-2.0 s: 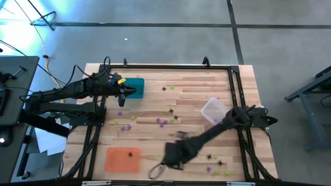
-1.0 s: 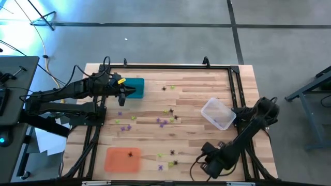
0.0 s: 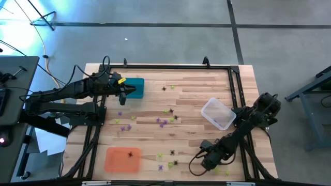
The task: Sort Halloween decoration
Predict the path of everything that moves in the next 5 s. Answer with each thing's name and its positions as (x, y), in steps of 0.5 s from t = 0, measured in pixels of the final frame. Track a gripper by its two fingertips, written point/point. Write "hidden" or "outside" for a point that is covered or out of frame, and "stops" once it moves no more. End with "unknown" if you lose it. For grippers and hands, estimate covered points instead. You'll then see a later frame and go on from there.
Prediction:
black toy spider: hidden hidden hidden (155, 138) (142, 144) (132, 154) (132, 162) (132, 165) stops
robot's left gripper: (135, 87)/(136, 89) (135, 87)/(136, 89) (135, 87)/(136, 89) (136, 86)/(137, 87) (137, 88)/(137, 89) (137, 89)/(137, 90) (137, 89)/(137, 90) (135, 94)/(135, 96) stops
robot's right gripper: (206, 158)/(208, 155) (207, 156)/(207, 156) (200, 149)/(200, 149) (166, 136)/(166, 136) (138, 143)/(138, 143) (130, 153)/(130, 153) (131, 161)/(131, 157) (163, 160)/(164, 156) (171, 157)/(172, 154) stops

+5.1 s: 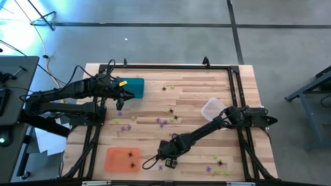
robot's right gripper: (171, 156)/(172, 153) (172, 153)/(172, 153) (170, 152)/(170, 152) (146, 155)/(146, 155) (132, 153)/(132, 153) (131, 155)/(131, 153) (132, 155)/(132, 151) (132, 155)/(132, 151) (150, 161)/(150, 156) (174, 168)/(175, 163) (175, 164)/(176, 159)

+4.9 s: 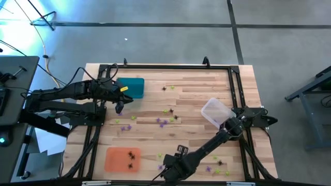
black toy spider: hidden hidden hidden hidden hidden (173, 156) (160, 152) (142, 152) (130, 155) (131, 156) (133, 154)
robot's right gripper: (175, 164)/(176, 160) (174, 163)/(175, 158) (175, 165)/(176, 160) (176, 164)/(178, 160) (178, 162)/(178, 162) (176, 160)/(176, 160) (160, 151)/(160, 151) (136, 150)/(136, 150) (129, 154)/(129, 154) (130, 158)/(130, 155) (138, 154)/(138, 150)

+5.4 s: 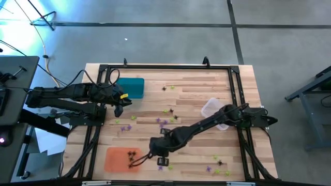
robot's left gripper: (131, 102)/(132, 103) (131, 102)/(132, 104) (132, 100)/(133, 101) (132, 100)/(133, 101) (132, 100)/(133, 101) (132, 100)/(133, 101) (132, 100)/(133, 101) (132, 100)/(133, 101) (141, 98)/(142, 101) (151, 104)/(151, 107) (155, 104)/(155, 108)
robot's right gripper: (158, 151)/(159, 147) (156, 154)/(157, 150) (165, 154)/(166, 150) (160, 158)/(161, 154) (160, 155)/(161, 152) (160, 157)/(161, 153) (161, 155)/(161, 155) (161, 145)/(161, 145) (158, 117)/(158, 117) (158, 104)/(158, 104) (155, 104)/(155, 104)

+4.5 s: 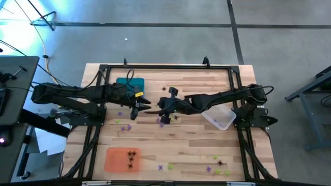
green toy spider: (157, 105) (155, 105) (155, 105) (154, 106) hidden hidden hidden (136, 94) stops
robot's left gripper: (151, 104)/(151, 107) (155, 104)/(155, 108) (155, 106)/(155, 106) (155, 106)/(155, 106) (144, 88)/(144, 88) (129, 80)/(129, 80) (130, 84)/(131, 85) (141, 87)/(142, 89) (148, 89)/(148, 91) (151, 84)/(151, 86) (152, 82)/(152, 85)
robot's right gripper: (158, 104)/(158, 104) (155, 104)/(155, 104) (154, 106)/(154, 106) (155, 107)/(156, 104) (181, 105)/(183, 101) (195, 112)/(197, 108) (194, 116)/(196, 112) (180, 105)/(182, 101) (173, 92)/(174, 89) (172, 89)/(174, 86) (171, 89)/(172, 86)

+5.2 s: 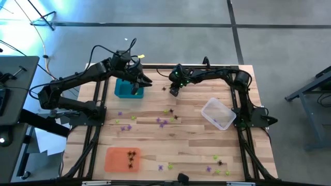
green toy spider: hidden hidden hidden hidden hidden hidden (171, 84) (166, 85) (161, 87) (157, 88) (157, 88)
robot's left gripper: (152, 82)/(152, 85) (152, 82)/(152, 85) (149, 85)/(149, 88) (142, 92)/(143, 95) (145, 94)/(145, 97) (153, 92)/(152, 95) (159, 84)/(159, 87) (160, 86)/(159, 90) stops
robot's right gripper: (169, 89)/(171, 87) (172, 90)/(172, 89) (171, 88)/(171, 88) (163, 93)/(163, 93) (177, 86)/(177, 86) (171, 82)/(171, 82) (171, 84)/(171, 83) (164, 87)/(164, 86) (158, 88)/(158, 87) stops

